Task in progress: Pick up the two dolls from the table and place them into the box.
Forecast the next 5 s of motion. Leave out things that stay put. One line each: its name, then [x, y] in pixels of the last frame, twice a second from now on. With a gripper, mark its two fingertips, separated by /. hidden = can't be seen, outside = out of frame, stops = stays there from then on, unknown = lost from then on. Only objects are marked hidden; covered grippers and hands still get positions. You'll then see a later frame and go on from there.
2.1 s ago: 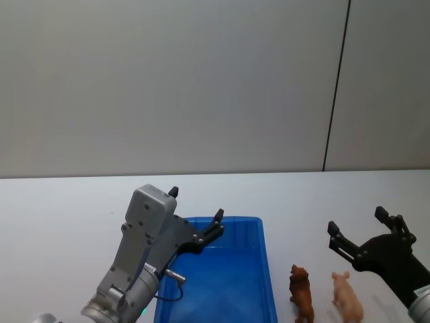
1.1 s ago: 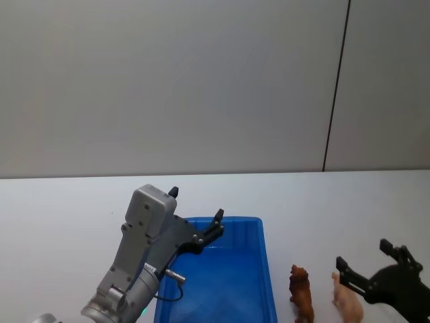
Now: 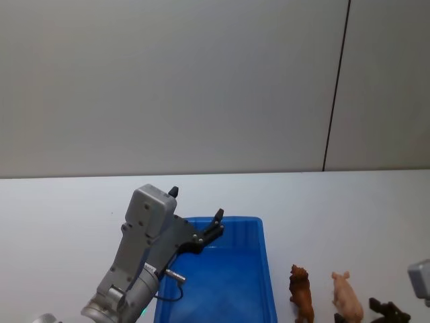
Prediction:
pink toy pig: [347, 298] [346, 294] [345, 270] [327, 236] [281, 241] [228, 267] [205, 260] stops
brown toy lion: [302, 294] [302, 294] [302, 294] [302, 294] [302, 294] [302, 294] [302, 294] [302, 294] [302, 294] [302, 294] [294, 269]
robot's right gripper: [336, 318]/[369, 303] [336, 316]/[353, 308] [342, 292]/[355, 286] [325, 253]/[338, 245] [277, 238]/[288, 230] [237, 246]/[261, 228] [260, 247]/[292, 224] [296, 265]/[328, 244] [296, 298]/[327, 277] [288, 315]/[313, 298] [295, 300]/[306, 293]

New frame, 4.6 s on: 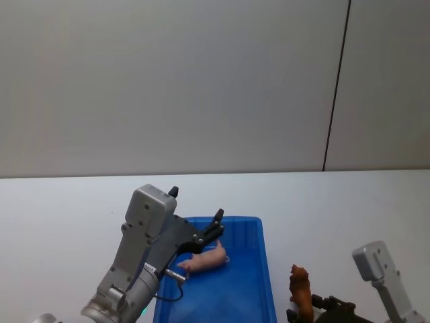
brown toy lion: [302, 294] [293, 262] [284, 230] [266, 224] [236, 255] [206, 287] stops
robot's left gripper: [174, 189]/[217, 211] [175, 189]/[217, 211] [174, 189]/[217, 211] [174, 189]/[217, 211] [175, 189]/[217, 211] [174, 189]/[217, 211] [173, 191]/[216, 212] [142, 212]/[186, 232] [100, 259]/[145, 275] [89, 284]/[135, 299] [91, 302]/[134, 317]
robot's right gripper: [288, 314]/[311, 300] [296, 295]/[306, 288] [293, 250]/[304, 243] [265, 222]/[277, 214] [230, 239]/[253, 223] [249, 250]/[281, 226] [287, 257]/[319, 233] [298, 259]/[330, 235] [302, 260]/[333, 235] stops

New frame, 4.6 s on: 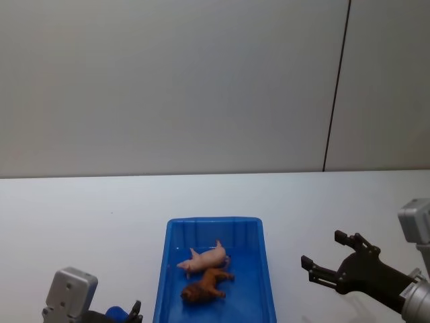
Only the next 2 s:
round blue toy: [118, 319] [112, 312] [107, 305] [106, 289] [122, 250]
robot's left gripper: [90, 289]/[135, 304] [90, 305]/[132, 320] [93, 308]/[119, 318] [93, 280]/[112, 288] [126, 235]/[140, 244]

